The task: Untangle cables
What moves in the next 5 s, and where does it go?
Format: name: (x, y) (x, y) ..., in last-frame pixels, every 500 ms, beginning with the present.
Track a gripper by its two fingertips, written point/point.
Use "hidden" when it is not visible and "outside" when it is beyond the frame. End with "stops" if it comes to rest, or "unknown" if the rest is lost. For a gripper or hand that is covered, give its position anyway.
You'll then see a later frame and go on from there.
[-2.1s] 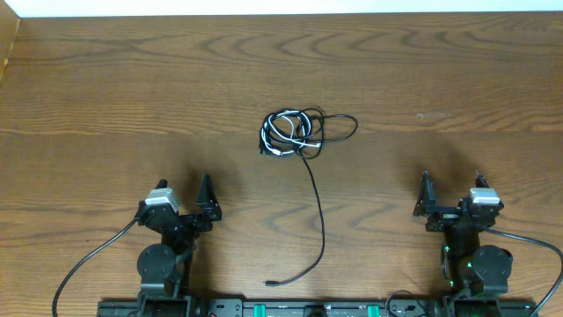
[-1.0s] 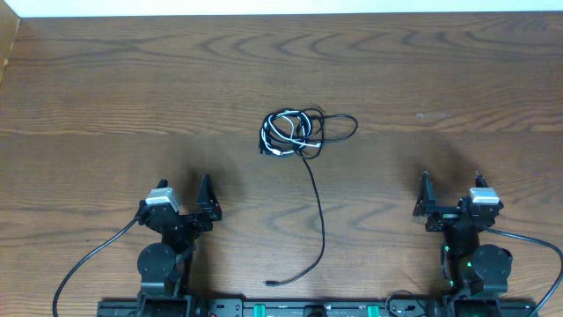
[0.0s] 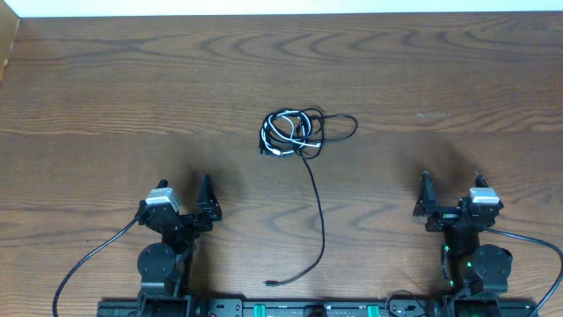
robot's left gripper: (167, 180)/(208, 177) (167, 180)/(208, 177) (173, 181)/(213, 181) (185, 176)/(225, 178) (202, 146)/(240, 147) (242, 139)/(279, 146) (251, 131)/(287, 138) (243, 130)/(280, 126) (246, 139)/(281, 133) (254, 137)/(289, 131) (254, 138)/(290, 131)

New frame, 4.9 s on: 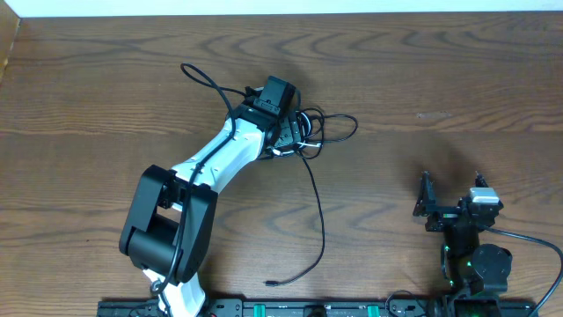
black cable: (304, 151) (304, 152) (303, 153) (303, 157) (302, 163) (302, 169) (299, 155) (309, 160) (324, 176) (320, 184) (318, 196)
white cable: (288, 133) (289, 134) (289, 135) (291, 139) (292, 143) (292, 146) (294, 123) (311, 125) (332, 143) (330, 154) (330, 168)
robot's left gripper: (255, 137)/(290, 130) (254, 142)/(289, 136) (259, 141)/(284, 136) (263, 142)/(280, 138) (269, 140)/(272, 140) (271, 140)/(272, 140) (269, 102)/(271, 102) (301, 110)/(302, 111) (316, 120)/(318, 121) (313, 132)/(314, 133) (317, 149)/(318, 150)
robot's right gripper: (425, 177)/(474, 179) (425, 177)/(474, 179) (425, 177)/(474, 179) (425, 177)/(474, 179) (425, 177)/(474, 179) (425, 177)/(474, 179) (425, 177)/(474, 179) (425, 177)/(474, 179) (408, 177)/(448, 169) (375, 166)/(402, 142) (361, 170)/(367, 151)

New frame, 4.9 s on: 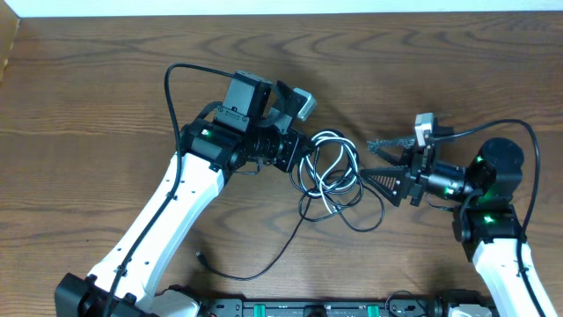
black cable: (317, 195) (321, 202) (325, 209) (323, 205) (319, 200) (310, 190) (292, 186) (311, 201) (314, 209) (316, 214) (316, 215)
white cable: (329, 166) (334, 175) (340, 183) (338, 178) (334, 172) (325, 159) (302, 152) (326, 167) (331, 177) (334, 183) (335, 184)
robot's left gripper: (313, 146)/(314, 147) (329, 160)/(330, 161) (329, 159)/(331, 161) (330, 157)/(332, 158) (315, 145)/(316, 146) (293, 137)/(295, 138) (292, 140)/(294, 140) (320, 157)/(321, 158) (332, 168)/(333, 169) stops
robot's right gripper: (362, 170)/(369, 149) (361, 169)/(365, 156) (362, 167)/(364, 161) (364, 163)/(364, 163) (365, 162)/(365, 162) (366, 160)/(366, 160) (359, 166)/(374, 152) (359, 170)/(372, 155) (356, 179)/(363, 161) (354, 178)/(360, 168) (356, 177)/(361, 170)

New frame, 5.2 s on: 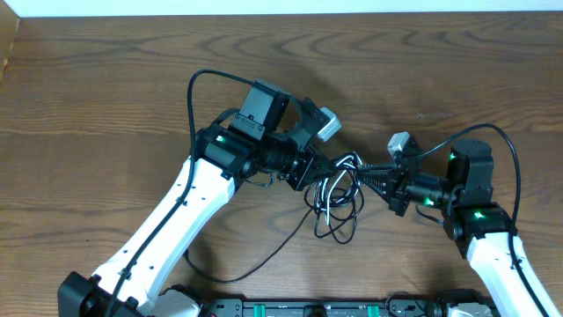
black cable: (317, 216) (317, 216) (317, 217) (316, 207) (315, 191) (313, 186) (312, 182) (313, 182) (315, 185) (309, 183) (304, 183)
white cable: (335, 184) (335, 185) (335, 186) (328, 179) (325, 169) (322, 168) (319, 167) (318, 168) (320, 171) (316, 169) (314, 168)
robot's left gripper: (337, 170)/(338, 171) (337, 170)/(338, 171) (340, 171)/(341, 172) (320, 153)/(322, 153) (302, 141)/(303, 142) (300, 140)/(302, 140) (289, 132)/(290, 132) (288, 132)/(289, 132) (295, 137)/(296, 137) stops
robot's right gripper: (358, 175)/(360, 172) (358, 175)/(359, 172) (356, 175)/(356, 175) (357, 174)/(357, 174) (356, 175)/(356, 175) (351, 186)/(351, 186) (351, 188)/(351, 188) (350, 192)/(350, 192) (349, 193)/(349, 193) (358, 166)/(358, 166) (361, 163)/(378, 155)

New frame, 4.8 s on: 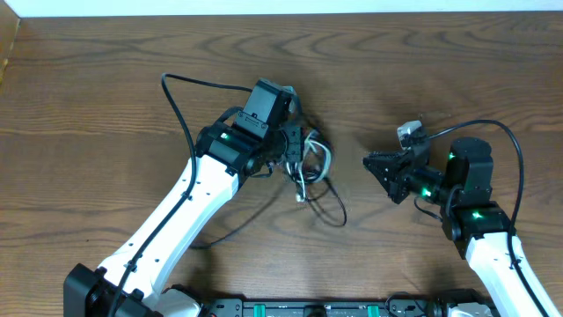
black cable: (298, 179) (313, 190) (328, 202) (333, 202) (333, 201) (339, 203) (339, 205) (337, 206) (335, 201) (333, 197) (333, 196)
white cable: (306, 161) (325, 178) (344, 195) (349, 195) (348, 195) (352, 198) (348, 203) (344, 205) (341, 203) (338, 201) (336, 201)
robot's left gripper: (296, 140)/(298, 140) (307, 143)/(308, 143) (356, 169)/(358, 170) (360, 169)/(361, 170) (360, 169)/(361, 170) (365, 174)/(366, 175) (364, 175)/(365, 176) (361, 177)/(362, 178) (360, 174)/(361, 175) (359, 164)/(360, 166) (359, 164)/(360, 166)
robot's right gripper: (365, 161)/(368, 159) (359, 164)/(381, 154) (356, 165)/(384, 153) (375, 169)/(411, 166) (364, 164)/(396, 156) (386, 167)/(425, 174) (362, 162)/(394, 154) (361, 170)/(393, 162) (356, 173)/(385, 159) (349, 178)/(374, 158) (349, 173)/(371, 159)

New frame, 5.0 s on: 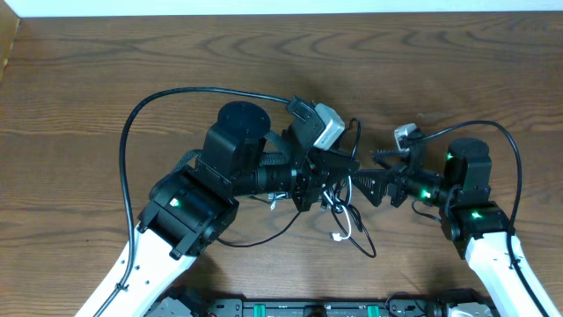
black cable: (333, 196) (340, 188) (336, 187) (333, 187) (316, 184) (300, 190) (297, 211) (296, 221) stops
white cable: (336, 201) (343, 195) (341, 193) (338, 191) (318, 188) (302, 185) (301, 201) (300, 213) stops
robot's left gripper: (359, 164)/(360, 166) (369, 152)/(370, 154) (372, 148)/(372, 150) (370, 149)/(371, 150) (326, 145)/(328, 146) (325, 148)/(326, 149) (287, 142)/(319, 149) (253, 172)/(287, 175) (266, 170)/(298, 186) (284, 166)/(311, 189) (288, 192)/(304, 206)
robot's right gripper: (349, 173)/(371, 159) (346, 176)/(365, 163) (337, 179)/(356, 162) (329, 183)/(353, 177) (351, 172)/(376, 172) (363, 154)/(387, 156) (369, 121)/(388, 120) (379, 104)/(394, 108) (378, 109)/(396, 116) stops

